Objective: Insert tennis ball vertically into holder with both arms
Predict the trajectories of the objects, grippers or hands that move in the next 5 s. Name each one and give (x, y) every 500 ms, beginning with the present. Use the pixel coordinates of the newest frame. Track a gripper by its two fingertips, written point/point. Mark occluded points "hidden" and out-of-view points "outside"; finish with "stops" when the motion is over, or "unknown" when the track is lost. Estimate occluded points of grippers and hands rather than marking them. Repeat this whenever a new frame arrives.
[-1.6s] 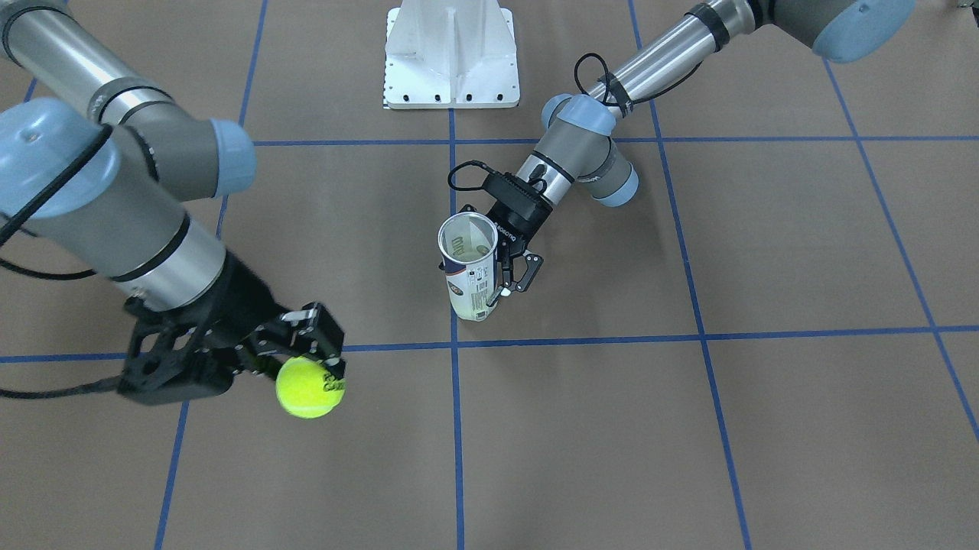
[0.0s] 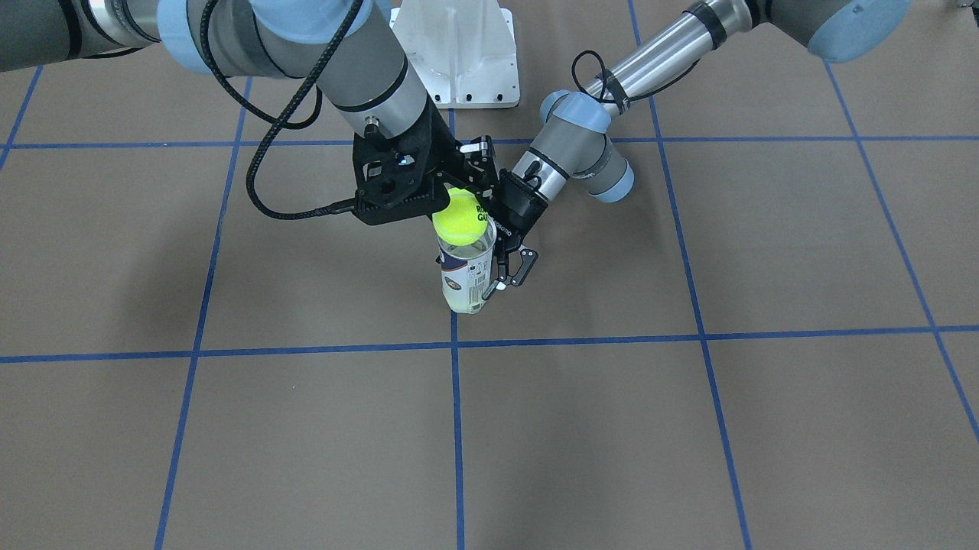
yellow tennis ball: (460, 218) (463, 227) (462, 259) stops
robot's left gripper: (481, 298)/(439, 264) (480, 297)/(438, 263) (480, 297)/(439, 263) (479, 293)/(437, 259) (491, 290)/(449, 255) (518, 275)/(476, 241) (553, 256)/(512, 222) (621, 258)/(580, 221) (806, 306)/(753, 276) outside/(926, 286) outside
robot's right gripper: (487, 209)/(440, 218) (495, 205)/(429, 217) (496, 201)/(429, 213) (497, 197)/(430, 210) (496, 196)/(428, 210) (489, 200)/(420, 214) (425, 196)/(352, 210) (231, 214)/(162, 230) (19, 266)/outside outside outside

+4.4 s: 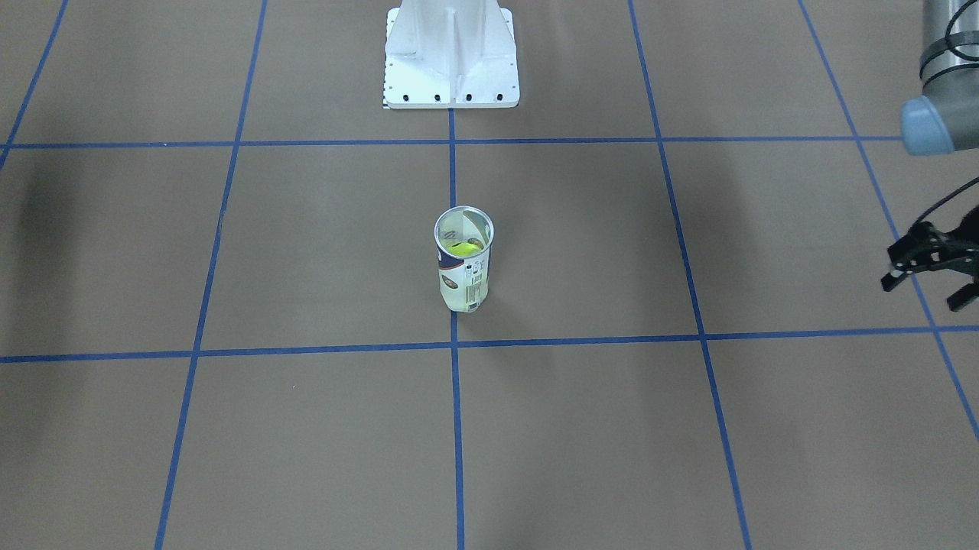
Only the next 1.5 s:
robot's left gripper: (942, 306)/(883, 287) outside outside outside

